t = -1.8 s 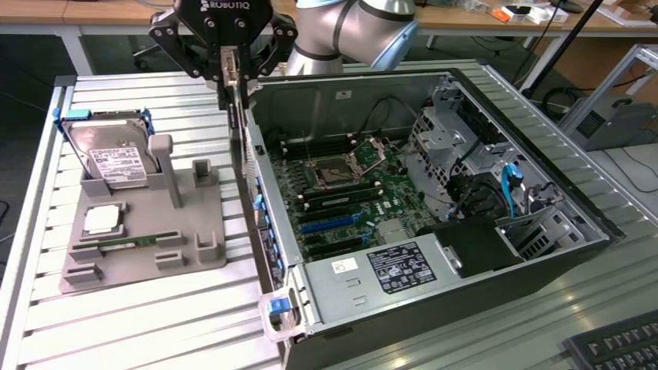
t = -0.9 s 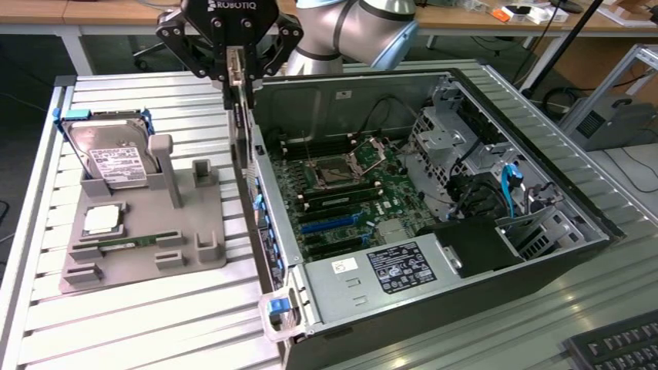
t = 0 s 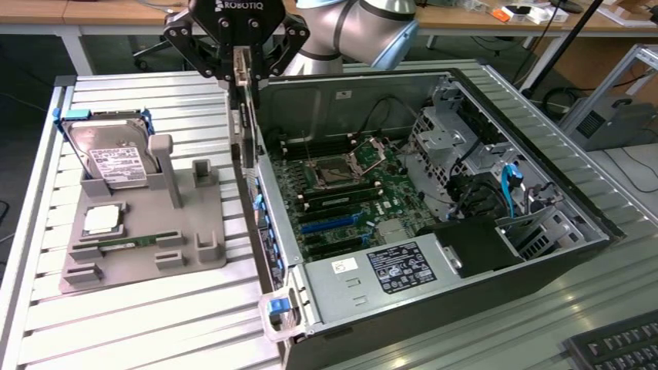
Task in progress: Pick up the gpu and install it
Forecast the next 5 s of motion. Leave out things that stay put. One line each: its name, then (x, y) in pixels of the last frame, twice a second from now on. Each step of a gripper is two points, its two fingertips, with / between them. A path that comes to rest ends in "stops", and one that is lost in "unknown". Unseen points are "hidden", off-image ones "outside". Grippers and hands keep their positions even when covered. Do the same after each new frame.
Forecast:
graphics card: (246, 118) (249, 118) (252, 118) (256, 117) (260, 117) (265, 117) (270, 117) (277, 117) (282, 117) (286, 117) (289, 117)
gripper: (252, 103)/(236, 103) (255, 103)/(239, 103) (259, 103)/(243, 103) (262, 102)/(247, 103) (266, 102)/(251, 103) (270, 102)/(255, 103) (274, 102)/(259, 103) (280, 102)/(266, 103) (285, 102)/(271, 102) (289, 102)/(275, 102) (293, 102)/(279, 103)

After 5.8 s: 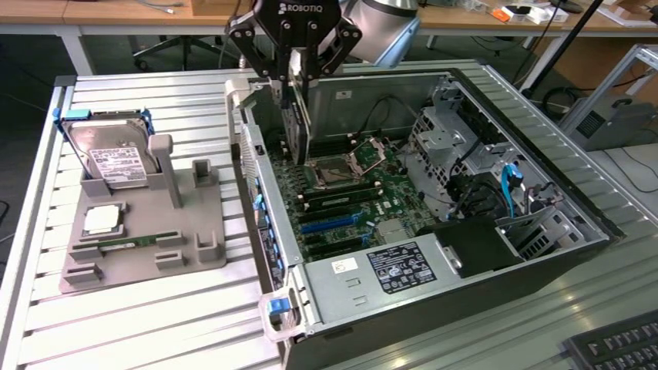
graphics card: (295, 117) (300, 117) (304, 117) (309, 117) (314, 117) (318, 118) (322, 118) (325, 119) (337, 123) (363, 132) (377, 138)
gripper: (299, 102)/(285, 103) (303, 102)/(289, 103) (308, 103)/(294, 103) (313, 103)/(299, 104) (317, 103)/(303, 104) (320, 103)/(307, 104) (324, 104)/(310, 104) (328, 104)/(314, 105) (337, 105)/(324, 106) (366, 116)/(353, 116) (380, 126)/(368, 126)

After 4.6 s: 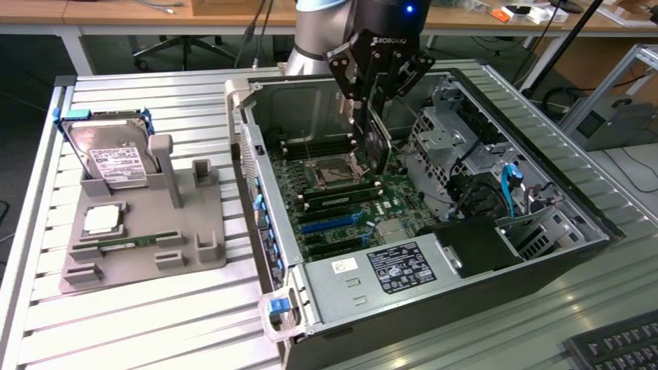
graphics card: (368, 134) (378, 138) (382, 139) (386, 141) (389, 142) stops
gripper: (369, 118)/(357, 119) (381, 126)/(369, 127) (387, 128)/(376, 129) (391, 129)/(380, 130) (394, 131)/(383, 132) stops

